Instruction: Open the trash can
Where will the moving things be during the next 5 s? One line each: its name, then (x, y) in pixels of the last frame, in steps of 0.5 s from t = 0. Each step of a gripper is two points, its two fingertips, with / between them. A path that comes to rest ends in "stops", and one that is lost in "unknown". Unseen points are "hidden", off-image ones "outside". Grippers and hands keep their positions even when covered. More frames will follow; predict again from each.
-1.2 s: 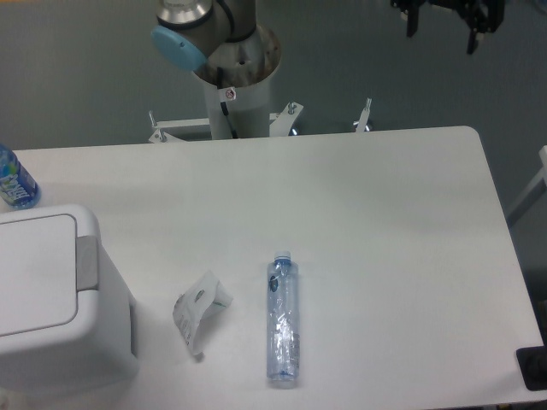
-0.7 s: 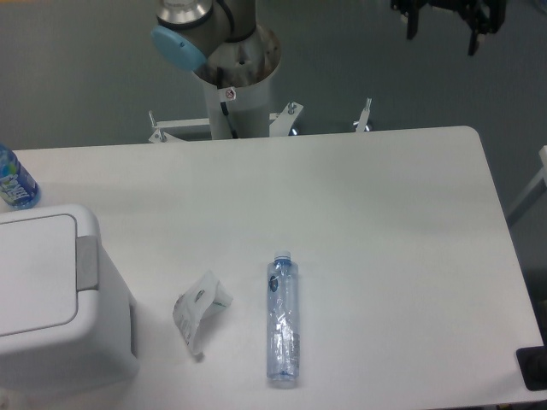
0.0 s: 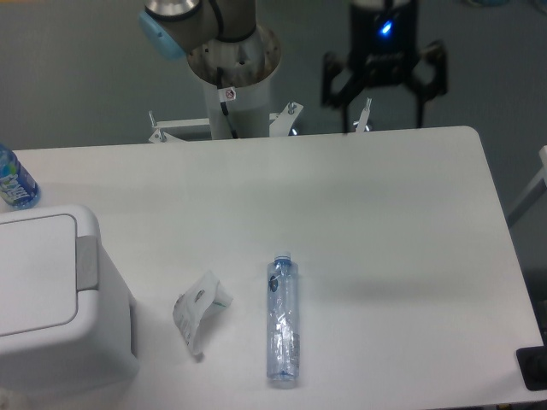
white trash can lid: (32, 273) (32, 273) (32, 273) (32, 273) (32, 273) (32, 273) (32, 273) (22, 264) (9, 252) hidden hidden
gripper: (414, 127)/(347, 133) (310, 198)/(244, 206) (227, 243)/(158, 249) (178, 258)/(107, 261) (165, 267)/(94, 270) (166, 269)/(96, 272) (167, 271)/(97, 274) (165, 271)/(96, 275) (166, 274)/(96, 277) (188, 262)/(110, 267) (347, 193)/(277, 218)

